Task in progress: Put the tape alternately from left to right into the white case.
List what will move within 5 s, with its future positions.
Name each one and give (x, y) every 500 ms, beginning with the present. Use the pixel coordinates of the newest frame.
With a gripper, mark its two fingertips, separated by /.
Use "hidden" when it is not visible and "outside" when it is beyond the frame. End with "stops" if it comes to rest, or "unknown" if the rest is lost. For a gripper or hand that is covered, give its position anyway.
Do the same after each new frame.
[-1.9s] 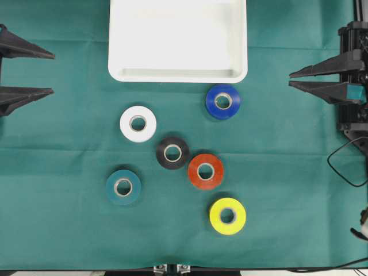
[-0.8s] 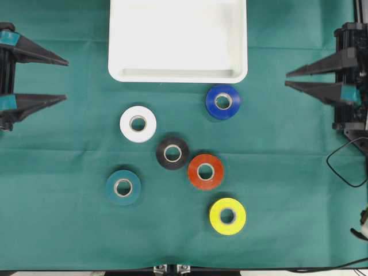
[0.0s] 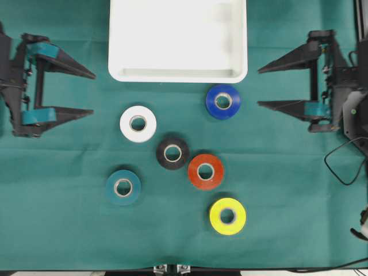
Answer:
blue tape roll: (223, 102) (223, 102) (223, 102) (223, 102) (223, 102) (223, 102) (223, 102) (222, 102) (223, 101) (223, 103) (222, 111)
robot's left gripper: (94, 77)/(91, 113) (111, 87)/(109, 120) (115, 91)/(114, 124) stops
robot's right gripper: (262, 107)/(261, 68) (244, 111)/(244, 75) (231, 115)/(232, 81) (232, 130)/(231, 95) (232, 137)/(231, 103) (229, 130)/(231, 99) (223, 128)/(227, 100) (219, 125)/(224, 98) (218, 117)/(220, 107) (218, 121)/(219, 110) (219, 129)/(220, 118)

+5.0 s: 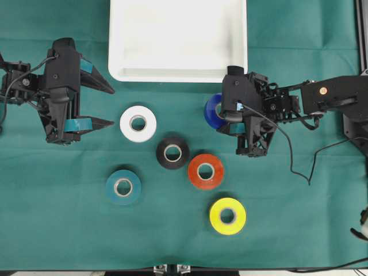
blue tape roll: (222, 111) (198, 80) (169, 60) (150, 50) (145, 52) (141, 56) stops
robot's left gripper: (114, 93)/(113, 125) (114, 93)/(113, 125) (111, 94)/(110, 126) (110, 95)/(109, 126) (110, 95)/(108, 126) (110, 95)/(108, 127) (110, 95)/(108, 127) (110, 95)/(109, 127) (109, 95)/(108, 127) (114, 117)/(112, 147) (129, 126)/(128, 155)
robot's right gripper: (219, 129)/(220, 118) (199, 106)/(200, 94) (161, 77)/(163, 65) (144, 66)/(146, 54) (143, 65)/(145, 53) (141, 72)/(146, 45) (143, 91)/(145, 63) (165, 119)/(164, 90) (172, 126)/(170, 97) stops

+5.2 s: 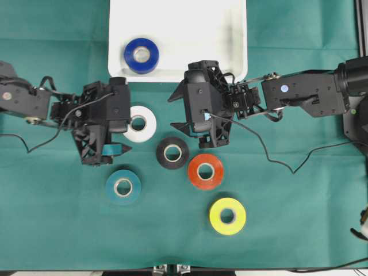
white tape roll: (138, 124) (138, 124) (137, 124) (137, 124) (135, 115) (132, 107) (131, 85) (133, 50) (147, 48) (165, 43) (178, 48)
robot's left gripper: (133, 121)/(132, 149) (145, 120)/(144, 147) (142, 123)/(141, 150) (139, 135)/(139, 138) (139, 135)/(139, 138) (133, 132)/(133, 135) (135, 95)/(135, 98) (136, 60)/(136, 63) (154, 58)/(154, 61) (178, 53)/(178, 56) (180, 51)/(180, 55)

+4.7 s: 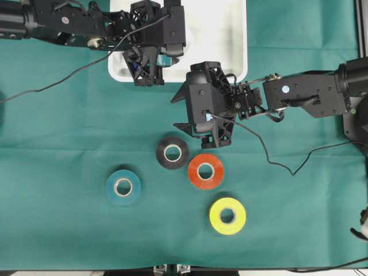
white tape roll: (174, 41) (182, 53) stops
robot's left gripper: (179, 52)/(180, 55) (180, 44)/(181, 66) (176, 43)/(177, 69) (161, 53)/(161, 79) (134, 70)/(132, 97) (132, 71)/(129, 98) (131, 72)/(129, 98) stops
robot's right gripper: (175, 127)/(173, 98) (175, 127)/(173, 99) (175, 127)/(173, 99) (176, 127)/(175, 99) (176, 127)/(175, 99) (177, 128)/(175, 100) (180, 145)/(179, 117) (177, 150)/(176, 122) (173, 156)/(173, 130) (169, 156)/(169, 134) (170, 146)/(170, 136)

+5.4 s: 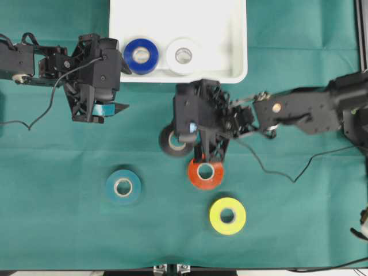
black tape roll: (177, 140) (176, 130) (189, 91) (204, 60) (214, 51) (214, 52) (217, 54) stops
robot's left gripper: (131, 76)/(129, 103) (131, 78)/(129, 105) (131, 79)/(129, 105) (131, 79)/(128, 106) (131, 79)/(129, 106) (132, 79)/(129, 106) (132, 79)/(129, 106) (132, 79)/(129, 106) (132, 80)/(129, 106) (132, 80)/(129, 107) (133, 88)/(129, 115)
robot's right gripper: (173, 134)/(174, 123) (173, 124)/(174, 112) (182, 86)/(184, 75) (204, 47)/(208, 37) (218, 45)/(222, 36) (214, 45)/(218, 36) (212, 53)/(223, 29) (212, 56)/(226, 26) (206, 76)/(216, 45) (205, 108)/(209, 74) (208, 113)/(212, 79)

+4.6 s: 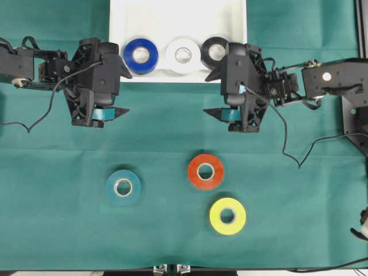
red tape roll: (206, 171) (206, 171) (206, 171) (206, 171) (206, 171) (206, 171) (206, 171) (201, 169) (190, 166) (181, 164) (177, 163)
robot's left gripper: (132, 81)/(129, 107) (135, 92)/(130, 119) (167, 119)/(161, 145) (188, 134)/(187, 160) (196, 139)/(200, 163) (202, 149)/(208, 173) (200, 147)/(206, 170) (198, 156)/(198, 159) (191, 154)/(192, 157) (180, 152)/(180, 155) (178, 139)/(179, 142)
robot's right gripper: (205, 112)/(209, 77) (210, 113)/(214, 79) (212, 113)/(216, 79) (212, 113)/(216, 79) (213, 114)/(217, 80) (215, 115)/(218, 81) stops

